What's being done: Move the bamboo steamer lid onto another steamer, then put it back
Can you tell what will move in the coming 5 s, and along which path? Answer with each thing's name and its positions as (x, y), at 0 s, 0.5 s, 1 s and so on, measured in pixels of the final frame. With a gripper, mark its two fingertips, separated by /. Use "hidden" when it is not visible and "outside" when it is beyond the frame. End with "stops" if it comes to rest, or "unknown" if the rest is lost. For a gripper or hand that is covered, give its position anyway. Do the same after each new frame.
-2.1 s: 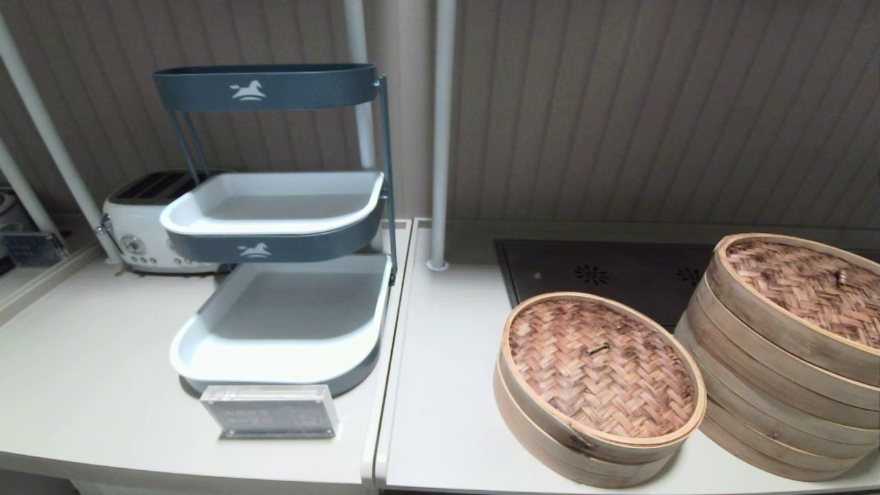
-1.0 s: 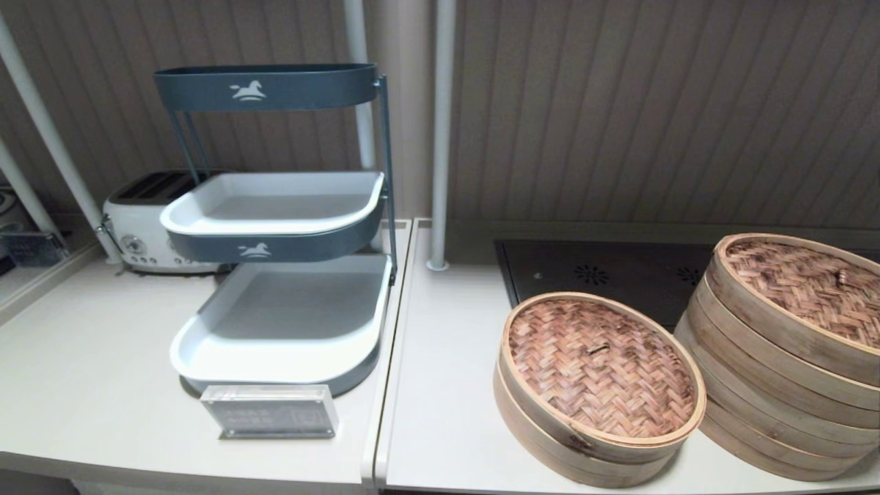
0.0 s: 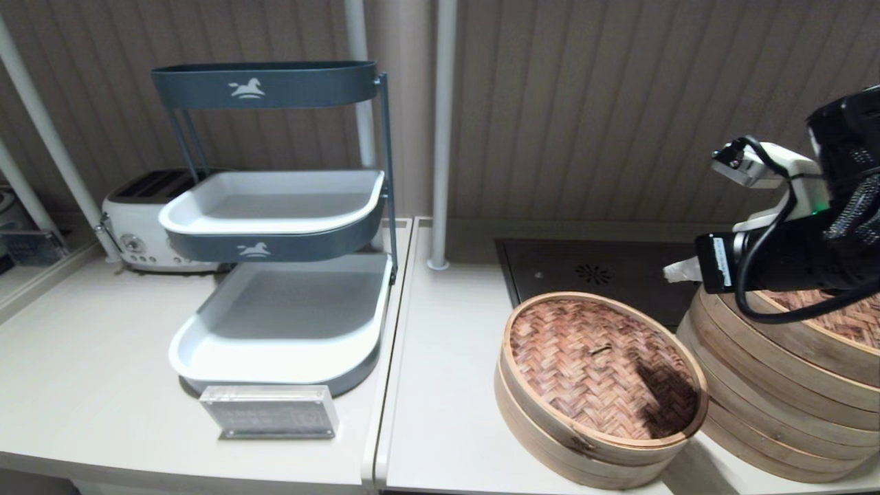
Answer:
robot's right gripper: (668, 273)/(670, 273) (590, 306)/(629, 304) (562, 335)/(615, 332) (564, 344)/(625, 341) (575, 349)/(640, 346) (575, 351)/(640, 348) (576, 350)/(642, 344) (590, 348)/(623, 345) (601, 348)/(603, 347) (602, 326)/(605, 326) (600, 328)/(602, 327)

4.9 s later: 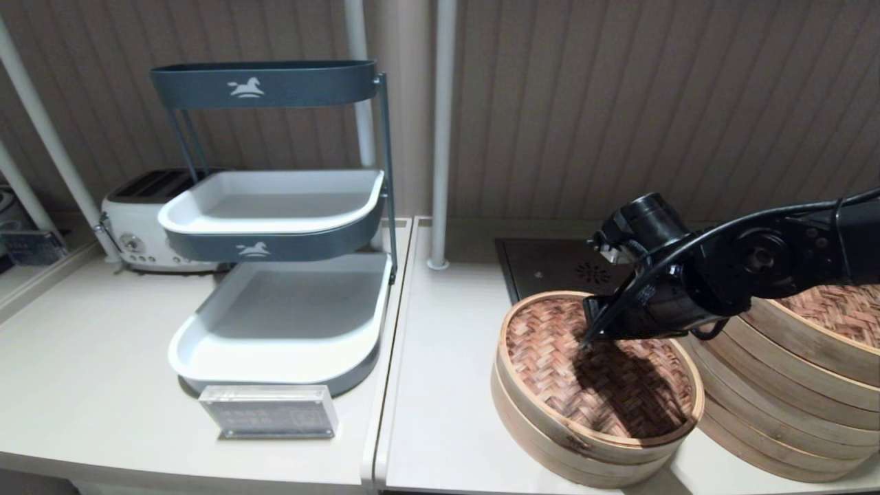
robot's right gripper: (602, 331)/(604, 331) (586, 318)/(615, 321) (565, 325)/(625, 339) (553, 332)/(626, 354) (551, 331)/(626, 362) (557, 334)/(637, 371) (572, 341)/(652, 377) (572, 345)/(644, 377) (597, 355)/(607, 360) (598, 354)/(600, 355) (598, 338)/(600, 339)

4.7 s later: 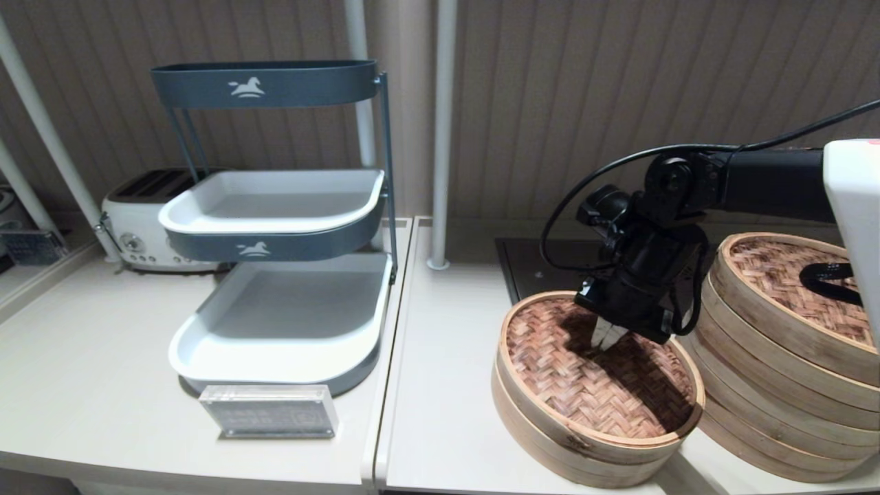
woven bamboo steamer lid: (600, 375) (600, 375) (600, 375) (600, 375) (600, 375) (600, 375) (599, 373) (601, 362) (609, 352) (623, 335) (643, 319)
robot's right gripper: (598, 346)/(600, 347) (598, 338)/(600, 340) (592, 338)/(604, 343) (574, 330)/(624, 353) (569, 331)/(624, 356) (591, 345)/(594, 346) (591, 339)/(593, 340) (596, 326)/(598, 327) (605, 316)/(608, 317) (620, 297)/(623, 297) (639, 273)/(642, 274)

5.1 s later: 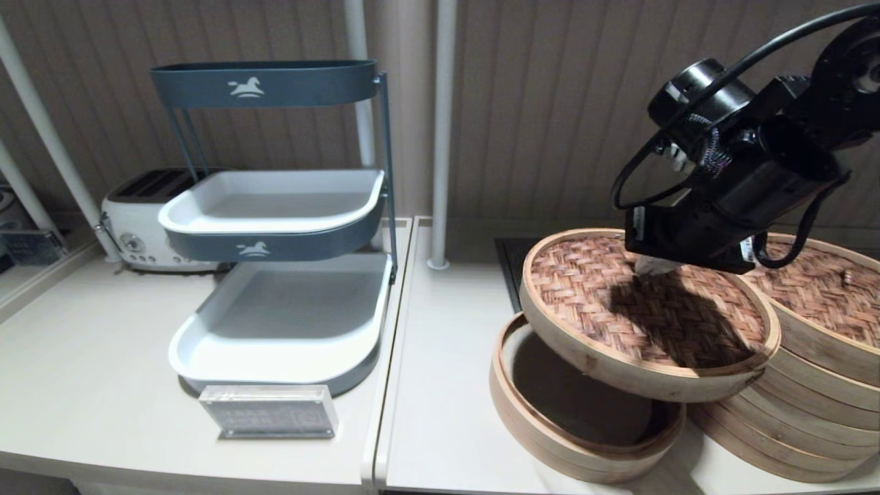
woven bamboo steamer lid: (649, 315) (659, 301) (668, 288) (694, 277) (743, 271) (781, 268) (813, 277) (829, 284) (840, 284) stops
robot's right gripper: (642, 268)/(645, 269) (653, 250)/(656, 250) (660, 234)/(664, 235) (685, 222)/(688, 222) (737, 215)/(741, 215) (787, 211)/(791, 212) (827, 219)/(830, 220) (856, 232)/(860, 233) (865, 239)/(869, 240) (863, 236)/(867, 237) (875, 245)/(879, 246)

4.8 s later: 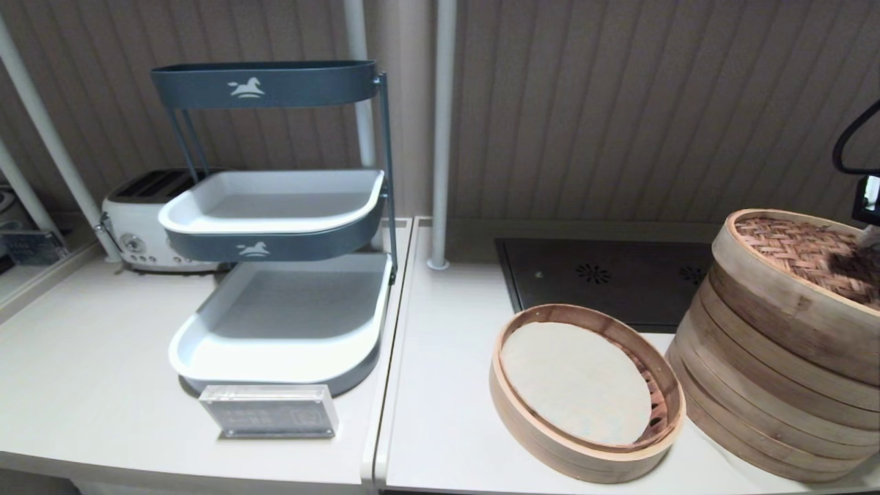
robot's right gripper: (864, 242)/(868, 243) outside (878, 247)/outside (875, 243)/(879, 244) (875, 246)/(879, 247) (853, 241)/outside (856, 210)/outside outside outside outside outside

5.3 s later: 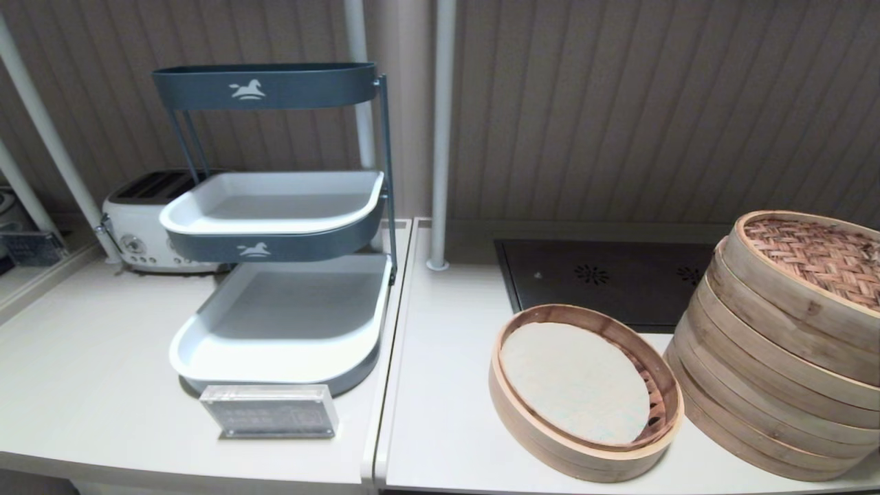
robot's right gripper: outside outside outside outside outside outside outside (589, 234)/(590, 232) outside outside outside

